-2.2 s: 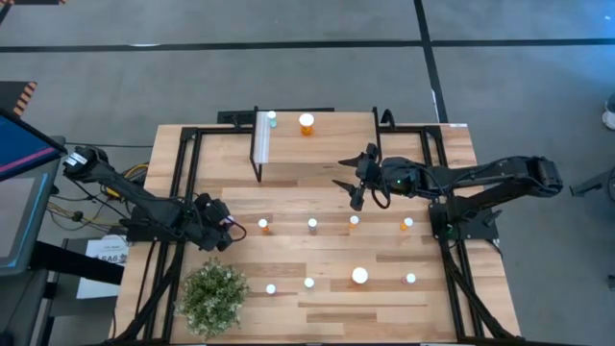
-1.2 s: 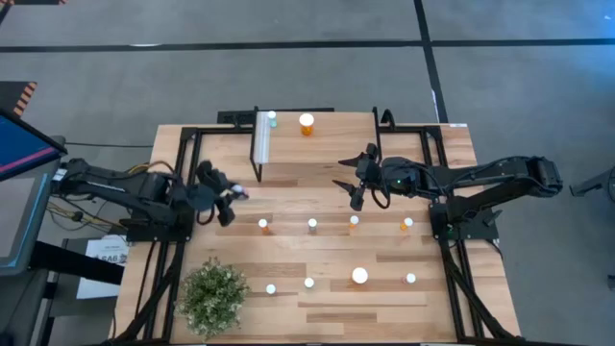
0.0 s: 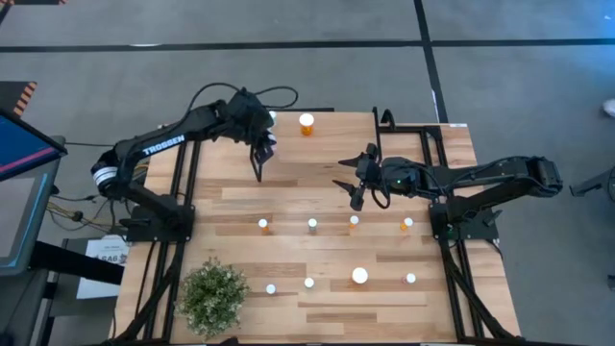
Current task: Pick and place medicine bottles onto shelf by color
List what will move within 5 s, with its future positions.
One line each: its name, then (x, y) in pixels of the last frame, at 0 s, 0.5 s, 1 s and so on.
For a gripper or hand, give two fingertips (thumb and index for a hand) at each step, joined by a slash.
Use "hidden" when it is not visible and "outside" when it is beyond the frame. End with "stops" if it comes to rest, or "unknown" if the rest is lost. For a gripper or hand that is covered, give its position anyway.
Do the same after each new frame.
human hand: outside outside outside outside (501, 77)/(492, 80) (540, 191)/(529, 195) outside outside outside outside outside
robot's left gripper: (271, 137)/(274, 142) (271, 132)/(274, 137) (272, 133)/(276, 139) (271, 133)/(275, 140) (268, 129)/(274, 140) (261, 132)/(266, 144) (257, 158)/(259, 171) (255, 177)/(256, 190) (262, 191)/(263, 205) stops
robot's right gripper: (333, 181)/(339, 162) (333, 181)/(339, 162) (333, 181)/(339, 163) (333, 181)/(339, 163) (333, 180)/(340, 162) (333, 183)/(340, 164) (333, 180)/(340, 162) (328, 190)/(332, 171) (322, 220)/(322, 201) (315, 231)/(316, 213) (311, 232)/(312, 215)

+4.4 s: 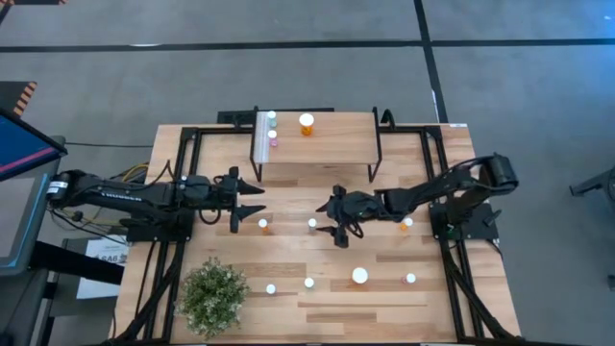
gray pill bottle: (312, 226) (312, 226) (312, 225) (312, 224) (314, 209) (325, 155) (326, 130) stops
robot's right gripper: (316, 230)/(316, 212) (311, 232)/(312, 215) (310, 230)/(311, 217) (311, 227)/(311, 220) (311, 211)/(311, 203) (321, 155)/(324, 147) (322, 130)/(326, 123) (323, 131)/(327, 124) (324, 135)/(331, 124) (339, 155)/(344, 143) (349, 209)/(351, 194)

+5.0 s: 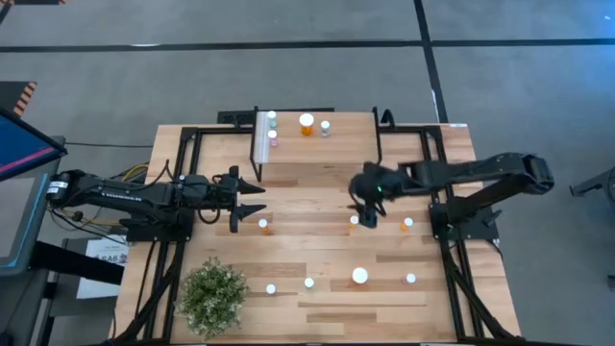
small orange pill bottle: (354, 223) (354, 223) (354, 223) (354, 223) (354, 223) (354, 223) (353, 221) (346, 195) (345, 137) (349, 126) (350, 127)
robot's right gripper: (348, 207)/(350, 192) (357, 227)/(359, 213) (354, 224)/(356, 209) (352, 227)/(354, 213) (350, 228)/(352, 214) (351, 226)/(352, 218) (352, 226)/(353, 218) (341, 200)/(343, 192) (341, 136)/(345, 128) (343, 129)/(347, 122) (345, 131)/(350, 124)

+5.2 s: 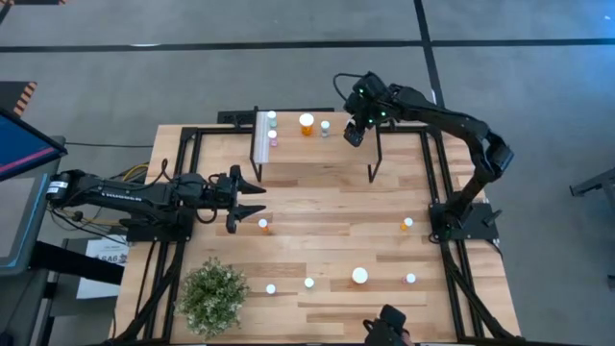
robot's right gripper: (344, 132)/(351, 122) (360, 134)/(368, 122) (378, 180)/(383, 165) (388, 214)/(392, 199) (400, 224)/(407, 210) (406, 224)/(413, 211) (402, 225)/(410, 212) (406, 228)/(414, 216) (403, 229)/(410, 218) (404, 226)/(408, 220) (400, 227)/(403, 220)

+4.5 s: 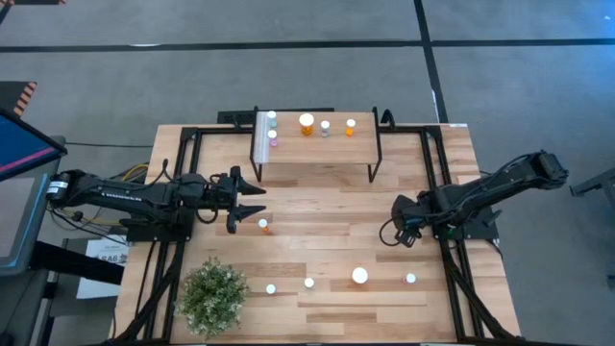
small orange pill bottle: hidden hidden (383, 205) (364, 158) (362, 143) stops
robot's left gripper: (266, 193)/(266, 207) (266, 192)/(266, 206) (266, 192)/(266, 206) (266, 192)/(266, 205) (266, 192)/(266, 206) (266, 192)/(266, 206) (266, 192)/(266, 206) (266, 194)/(266, 207) (259, 206)/(260, 219) (259, 213)/(260, 227) (263, 215)/(264, 230)
robot's right gripper: (404, 226)/(408, 220) (400, 227)/(403, 220) (381, 207)/(384, 200) (363, 162)/(366, 154) (358, 144)/(362, 137) (358, 147)/(361, 141) (358, 146)/(365, 134) (369, 139)/(376, 126) (373, 163)/(378, 148) (371, 175)/(375, 158) (363, 195)/(365, 177)

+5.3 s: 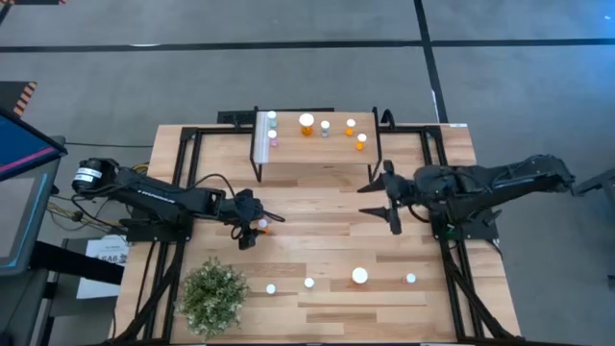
small orange pill bottle: (263, 226) (263, 226) (265, 225) (267, 225) (276, 184) (286, 155) (291, 142) stops
robot's left gripper: (263, 217)/(264, 232) (264, 218)/(265, 230) (264, 220)/(264, 228) (268, 219)/(268, 225) (280, 187)/(281, 193) (285, 144)/(288, 151) (290, 137)/(293, 144) (286, 137)/(289, 143) (286, 137)/(289, 143) (282, 132)/(287, 142) (274, 147)/(277, 160)

